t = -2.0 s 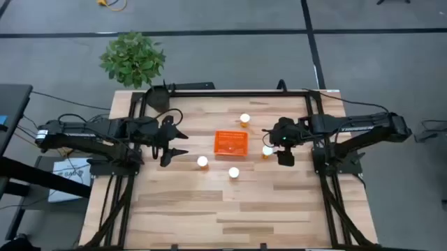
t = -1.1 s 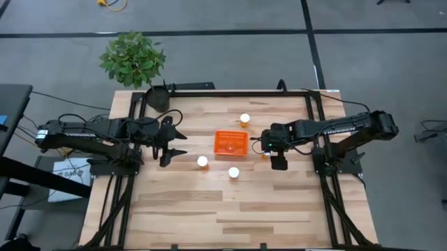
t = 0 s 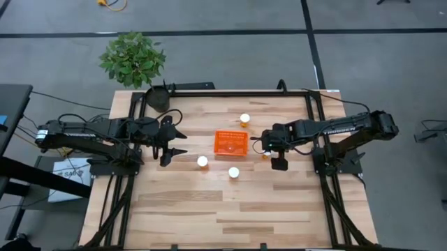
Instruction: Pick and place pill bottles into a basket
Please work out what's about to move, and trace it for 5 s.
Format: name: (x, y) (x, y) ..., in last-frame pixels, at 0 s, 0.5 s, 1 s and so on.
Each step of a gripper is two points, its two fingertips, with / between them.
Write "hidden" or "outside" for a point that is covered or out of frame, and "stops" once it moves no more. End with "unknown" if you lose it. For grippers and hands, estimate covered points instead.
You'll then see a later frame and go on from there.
robot's right gripper: (271, 160)/(272, 143) (269, 163)/(267, 146) (266, 161)/(265, 145) (267, 162)/(265, 147) (268, 160)/(266, 148) (268, 160)/(267, 148) (268, 158)/(267, 150) (267, 157)/(266, 149) (261, 153)/(259, 144) (253, 148)/(251, 138) (244, 146)/(242, 136)

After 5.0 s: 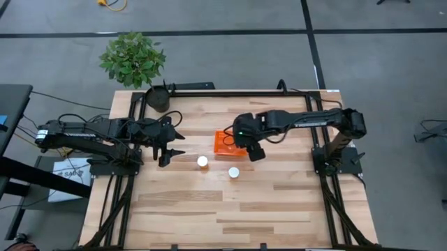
robot's left gripper: (185, 139)/(185, 152) (185, 139)/(185, 152) (185, 139)/(185, 152) (185, 139)/(185, 152) (185, 139)/(185, 152) (185, 139)/(185, 152) (185, 139)/(185, 152) (185, 139)/(185, 151) (186, 131)/(188, 144) (185, 129)/(188, 141) (181, 132)/(183, 144)
robot's right gripper: (244, 146)/(242, 136) (240, 149)/(236, 140) (238, 151)/(234, 142) (240, 151)/(236, 144) (241, 153)/(237, 144) (241, 152)/(237, 142) (241, 152)/(236, 142) (240, 138)/(236, 128) (251, 99)/(253, 89) (245, 94)/(248, 85) (244, 108)/(245, 99)

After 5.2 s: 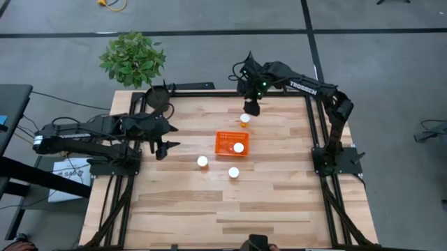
robot's left gripper: (178, 131)/(180, 143) (177, 131)/(179, 143) (177, 131)/(179, 144) (176, 132)/(178, 144) (175, 133)/(177, 145) (175, 133)/(177, 145) (175, 133)/(177, 145) (175, 133)/(176, 145) (175, 133)/(176, 145) (175, 134)/(176, 146) (175, 138)/(175, 150)
robot's right gripper: (244, 109)/(245, 100) (244, 113)/(245, 103) (244, 117)/(244, 105) (245, 118)/(245, 106) (244, 120)/(244, 109) (247, 125)/(246, 113) (244, 123)/(244, 112) (244, 122)/(244, 114) (245, 122)/(245, 114) (241, 121)/(241, 113) (237, 121)/(236, 112)

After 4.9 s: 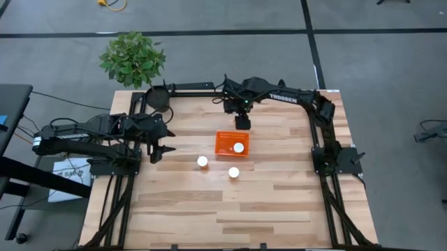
robot's right gripper: (238, 121)/(237, 113) (233, 126)/(231, 117) (231, 136)/(229, 127) (228, 144)/(224, 135) (226, 144)/(223, 134) (226, 145)/(223, 136) (227, 147)/(224, 138) (229, 149)/(226, 140) (229, 149)/(225, 140) (228, 151)/(224, 141) (231, 148)/(227, 139)

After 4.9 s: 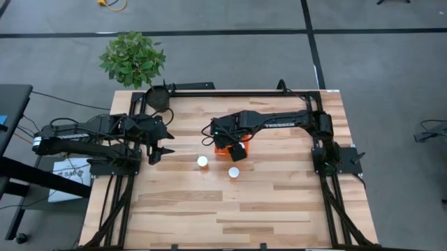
robot's left gripper: (174, 139)/(174, 151) (183, 148)/(182, 161) (182, 153)/(180, 166) stops
robot's right gripper: (230, 148)/(226, 138) (246, 149)/(244, 140) (251, 158)/(250, 151) (237, 170)/(237, 160) (234, 178)/(233, 165) (232, 179)/(230, 166) (235, 178)/(233, 164) (233, 177)/(231, 163) (234, 178)/(232, 164) stops

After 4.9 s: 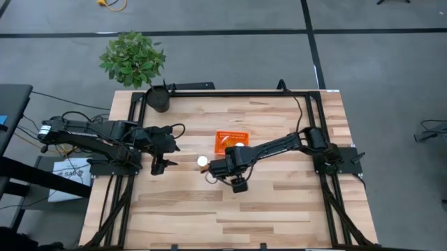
robot's right gripper: (236, 179)/(233, 166) (234, 179)/(232, 166) (234, 179)/(233, 170) (230, 175)/(228, 165) (227, 157)/(227, 147) (232, 139)/(232, 130) (237, 138)/(236, 129) (238, 141)/(237, 132) (240, 143)/(239, 133) (239, 142)/(239, 131) (238, 133)/(238, 122)

